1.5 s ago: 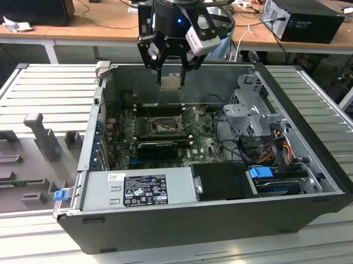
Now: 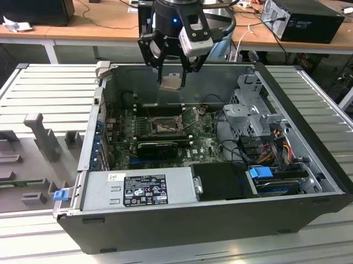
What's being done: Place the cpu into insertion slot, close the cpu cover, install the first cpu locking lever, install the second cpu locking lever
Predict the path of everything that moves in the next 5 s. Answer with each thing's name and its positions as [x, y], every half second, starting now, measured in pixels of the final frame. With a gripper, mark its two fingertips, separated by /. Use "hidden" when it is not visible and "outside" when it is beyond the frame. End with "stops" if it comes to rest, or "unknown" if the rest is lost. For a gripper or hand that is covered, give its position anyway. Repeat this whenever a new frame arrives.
gripper: [182, 86]/[162, 83] [182, 86]/[163, 83] [182, 87]/[163, 83] [183, 87]/[164, 83] [183, 88]/[165, 82] [183, 88]/[165, 82] [183, 89]/[166, 82] [184, 90]/[168, 82] [184, 91]/[169, 82] stops

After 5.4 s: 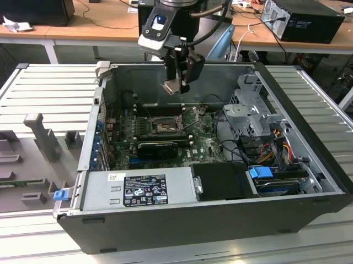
square silver CPU: [174, 86] [175, 87] [174, 89] [174, 90] [174, 90] [174, 92] [175, 93] [175, 96] [174, 100] [174, 103] [174, 107]
gripper: [183, 94]/[173, 83] [183, 95]/[174, 83] [182, 97]/[174, 86] [182, 98]/[174, 86] [182, 98]/[174, 87] [182, 99]/[175, 88] [181, 101]/[177, 89] [179, 105]/[178, 92] [179, 109]/[177, 96] [179, 112]/[176, 99] [179, 115]/[176, 103]

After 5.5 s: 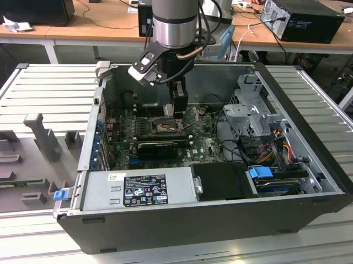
square silver CPU: [173, 111] [172, 112] [171, 114] [171, 116] [169, 117] [167, 118] [166, 120] [165, 122] stops
gripper: [178, 120]/[175, 107] [176, 123]/[174, 110] [175, 124]/[172, 112] [175, 124]/[172, 112] [173, 124]/[170, 113] [170, 125]/[168, 113] [169, 127]/[167, 116] [168, 130]/[167, 119] stops

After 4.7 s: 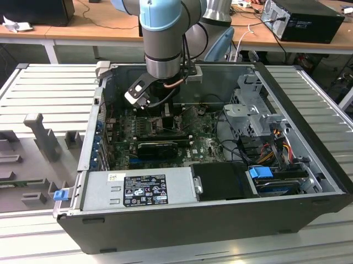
gripper: [168, 133]/[167, 121] [168, 133]/[167, 121] [168, 132]/[167, 119] [168, 128]/[167, 119] [168, 122]/[168, 122] [168, 121]/[168, 121] [168, 119]/[168, 119] [173, 119]/[173, 119] [174, 112]/[174, 112] [185, 110]/[185, 110] [196, 111]/[196, 111]

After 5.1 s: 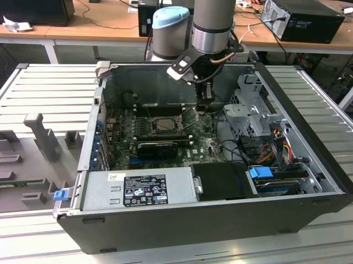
metal CPU socket cover: [189, 118] [189, 118] [189, 117] [184, 117] [175, 117] [170, 121] [166, 125] stops
gripper: [200, 111]/[199, 111] [205, 113]/[205, 113] [204, 115]/[203, 115] [191, 115]/[191, 115] [182, 116]/[182, 116] [180, 119]/[180, 118] [176, 120]/[176, 120] [171, 121]/[171, 120] [166, 121]/[166, 121] [164, 120]/[164, 120] [164, 114]/[164, 114]

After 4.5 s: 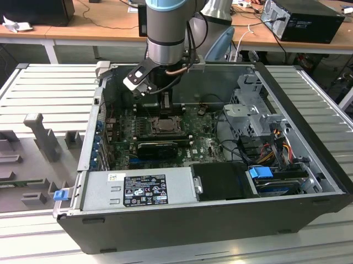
gripper: [164, 120]/[164, 120] [164, 114]/[164, 114] [164, 107]/[164, 106] stops

